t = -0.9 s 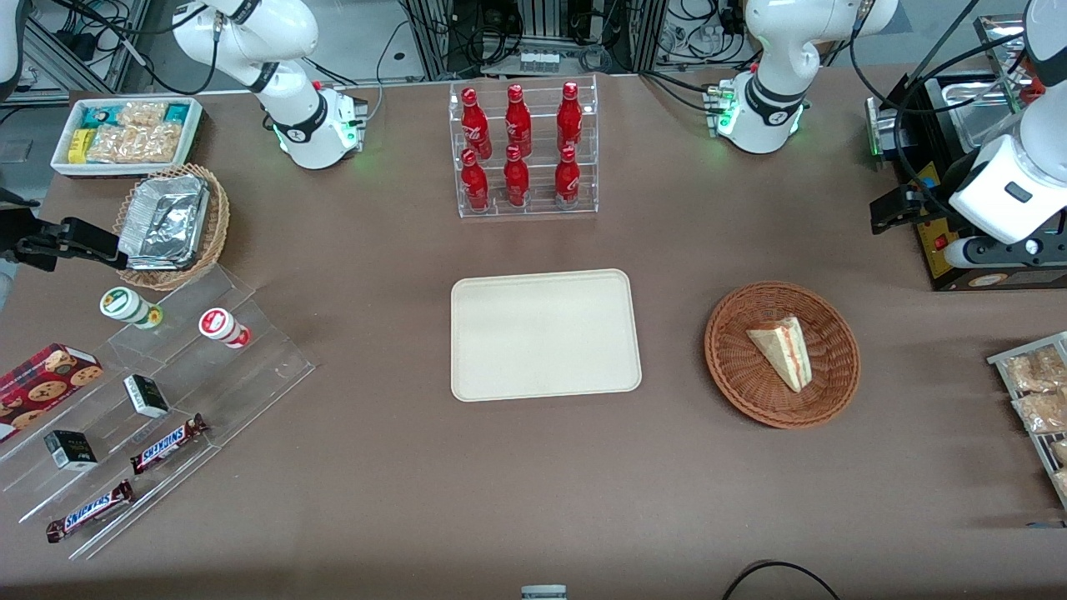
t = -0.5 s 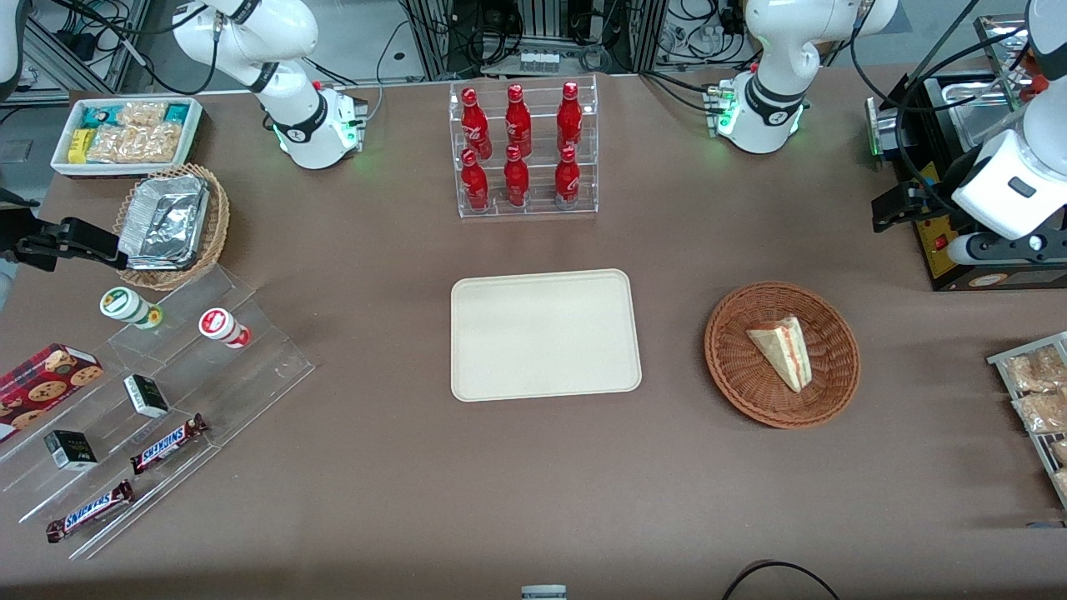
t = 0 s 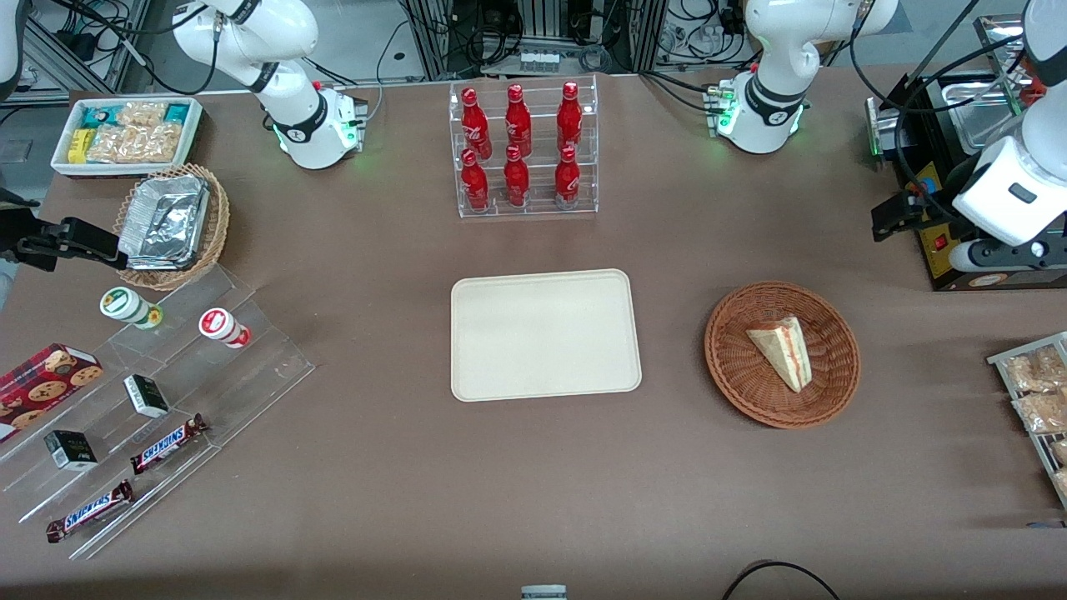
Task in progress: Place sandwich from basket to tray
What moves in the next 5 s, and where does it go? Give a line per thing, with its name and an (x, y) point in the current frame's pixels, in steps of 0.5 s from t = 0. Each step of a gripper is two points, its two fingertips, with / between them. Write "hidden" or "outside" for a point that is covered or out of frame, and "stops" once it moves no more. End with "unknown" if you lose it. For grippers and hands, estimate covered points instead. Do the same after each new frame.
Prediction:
triangular sandwich: (784, 352) (784, 352) (784, 352) (784, 352) (784, 352) (784, 352) (784, 352) (784, 352) (784, 355) (799, 343) (735, 335)
gripper: (879, 235)/(948, 232) (851, 289)/(911, 276) (822, 322)/(871, 303) (801, 339)/(841, 315) (783, 342)/(822, 320) (770, 344)/(808, 322) (766, 350)/(804, 329) (763, 355)/(798, 334) (774, 350)/(788, 342) (793, 335)/(799, 332) (789, 326)/(797, 323)

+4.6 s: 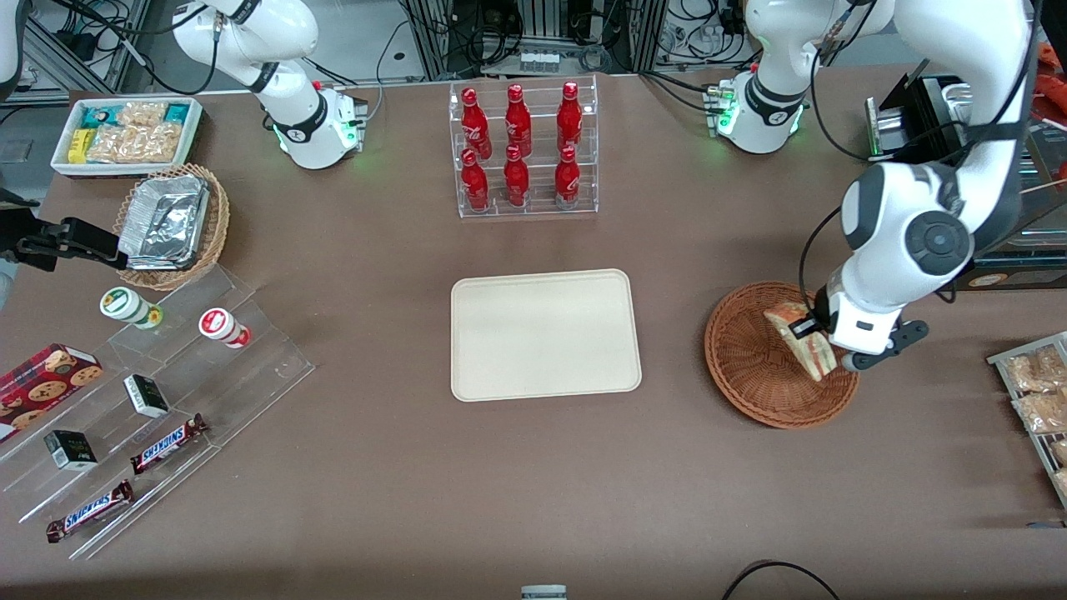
triangular sandwich: (804, 340) (713, 334) (623, 328) (561, 320) (547, 322) stops
gripper: (802, 330)/(809, 326) (762, 325)/(769, 322) (615, 308)/(623, 306) (557, 299)/(565, 298) (543, 306)/(551, 306) (538, 311)/(545, 311) (537, 313)/(546, 313) (522, 313)/(563, 311) (580, 295)/(635, 286) (686, 269)/(747, 256) (804, 236)/(872, 229)

